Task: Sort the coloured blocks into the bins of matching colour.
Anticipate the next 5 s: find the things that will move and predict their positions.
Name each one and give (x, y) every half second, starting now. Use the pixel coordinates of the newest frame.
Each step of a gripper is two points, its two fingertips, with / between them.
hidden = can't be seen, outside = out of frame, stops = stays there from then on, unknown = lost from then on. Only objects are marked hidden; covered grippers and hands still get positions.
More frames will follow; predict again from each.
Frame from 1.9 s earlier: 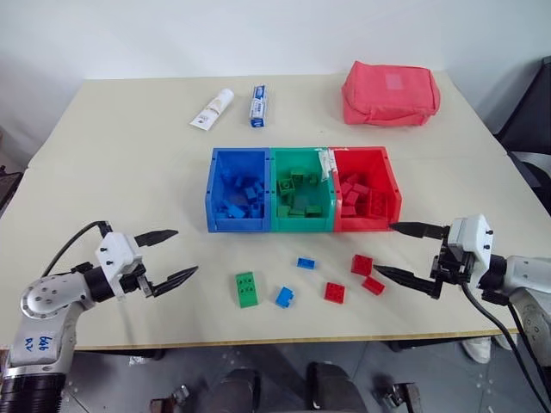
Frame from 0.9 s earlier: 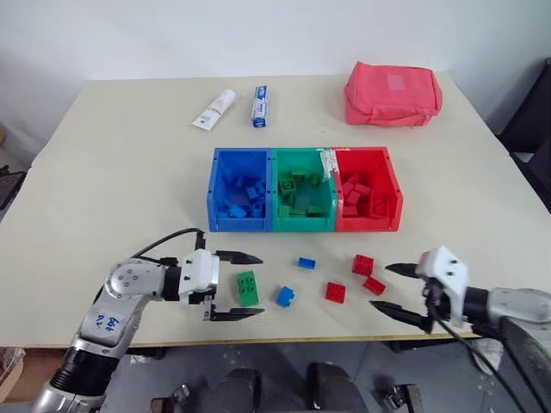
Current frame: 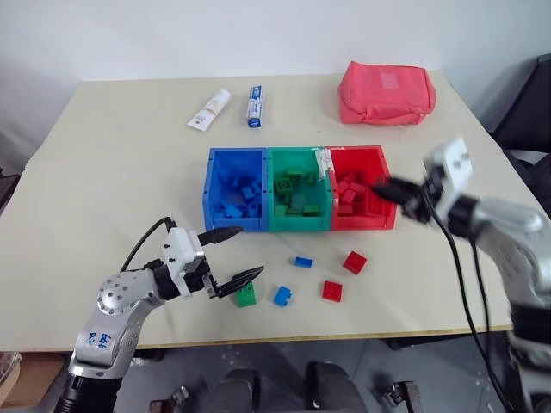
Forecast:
small red block: (380, 183) (368, 191) (355, 196) stops
red square block: (355, 262) (360, 263) (360, 262) (362, 254) (367, 212) (375, 160) (369, 176) stops
red square block: (332, 291) (337, 291) (337, 290) (337, 291) (337, 291) (341, 292) (339, 291) (341, 292) (341, 287) (354, 216) (379, 179)
left gripper: (243, 228)/(264, 267) (244, 240)/(255, 283) (251, 250)/(256, 298) (253, 247)/(259, 294) (244, 233)/(258, 276) (234, 223)/(254, 261) (237, 234)/(247, 276) (240, 251)/(245, 295) (241, 260)/(246, 306) (235, 214)/(257, 251) (229, 216)/(252, 250)
right gripper: (381, 178)/(371, 188) (400, 207)/(385, 231) (422, 246)/(405, 281) (376, 241)/(359, 268) (373, 203)/(358, 219) (387, 155)/(368, 169) (411, 210)/(394, 244) (373, 253)/(365, 291) (340, 276)/(338, 302) (358, 209)/(348, 226) (393, 154)/(367, 171)

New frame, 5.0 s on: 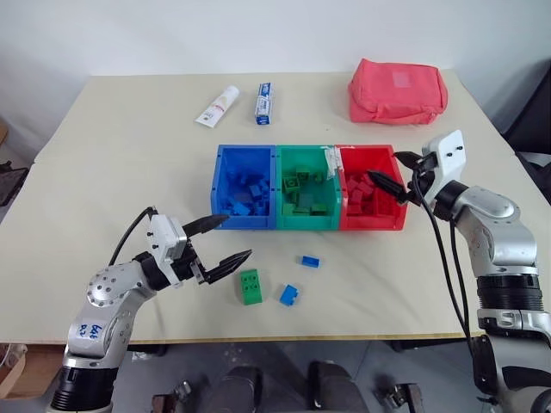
red square block: (379, 179) (381, 180) (384, 180) (388, 181) (390, 182) (390, 182) (389, 182) (389, 182) (389, 182) (378, 179) (384, 181)
narrow blue block: (310, 262) (311, 262) (313, 262) (316, 262) (319, 260) (319, 260) (309, 247) (286, 216) (262, 185) (251, 181) (257, 181)
left gripper: (229, 216)/(252, 250) (195, 230)/(213, 263) (287, 238)/(294, 272) (322, 252)/(324, 269) (314, 253)/(315, 257) (316, 241)/(318, 261) (311, 229)/(315, 254) (285, 200)/(293, 216) (260, 171)/(270, 178) (226, 194)/(241, 220) (230, 246)/(230, 288)
right gripper: (393, 154)/(367, 171) (387, 237)/(377, 275) (390, 252)/(379, 293) (396, 259)/(382, 301) (396, 256)/(381, 297) (393, 254)/(378, 295) (397, 250)/(379, 290) (398, 232)/(376, 272) (399, 215)/(373, 254) (396, 219)/(372, 257) (389, 237)/(373, 279)

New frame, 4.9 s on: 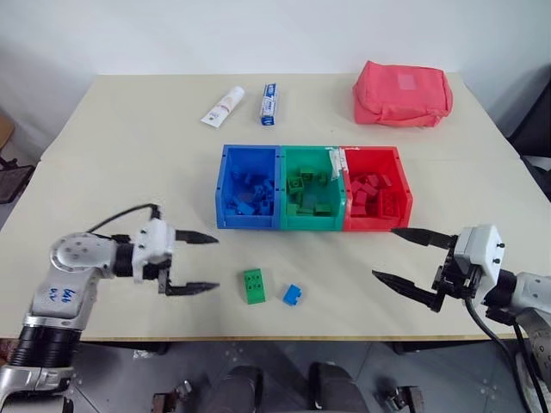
blue square block: (292, 295) (291, 295) (295, 276) (274, 202) (248, 171) (245, 178) (246, 178) (245, 178) (245, 178) hidden hidden
green block: (254, 286) (253, 286) (252, 286) (253, 285) (251, 285) (252, 285) (254, 285) (254, 284) (269, 282) (305, 198) (304, 189)
left gripper: (219, 241)/(220, 284) (276, 266)/(272, 304) (301, 264)/(296, 289) (270, 196)/(279, 209) (237, 162)/(258, 184) (207, 209)/(220, 245) (234, 253)/(226, 295) (267, 263)/(248, 301) (272, 266)/(261, 291) (293, 192)/(302, 210) (300, 157)/(321, 186)
right gripper: (390, 230)/(372, 271) (384, 265)/(376, 313) (383, 273)/(377, 323) (393, 230)/(375, 273) (397, 206)/(374, 246) (379, 222)/(366, 266) (363, 243)/(361, 290) (365, 258)/(365, 307) (374, 255)/(369, 302) (402, 217)/(379, 254) (413, 204)/(383, 237)

